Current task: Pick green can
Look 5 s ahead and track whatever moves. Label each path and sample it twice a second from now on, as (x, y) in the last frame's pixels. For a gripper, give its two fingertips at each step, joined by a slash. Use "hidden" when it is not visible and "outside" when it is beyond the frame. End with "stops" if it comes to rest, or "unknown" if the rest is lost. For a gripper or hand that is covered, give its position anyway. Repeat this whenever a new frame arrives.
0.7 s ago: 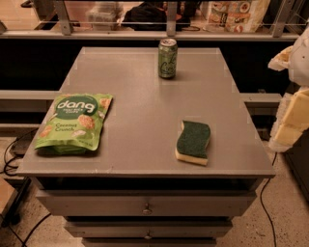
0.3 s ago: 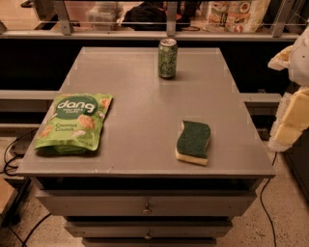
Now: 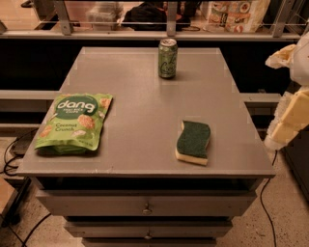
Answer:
robot gripper: (271, 145)/(267, 63) (257, 132)/(262, 57) (230, 114)/(246, 50) (219, 106)/(236, 46) (202, 101)/(221, 45) (184, 95)/(206, 44) (170, 87)/(196, 43) (165, 80)/(195, 45) (157, 73)/(187, 43) (149, 66)/(178, 40) (148, 60)/(167, 42)

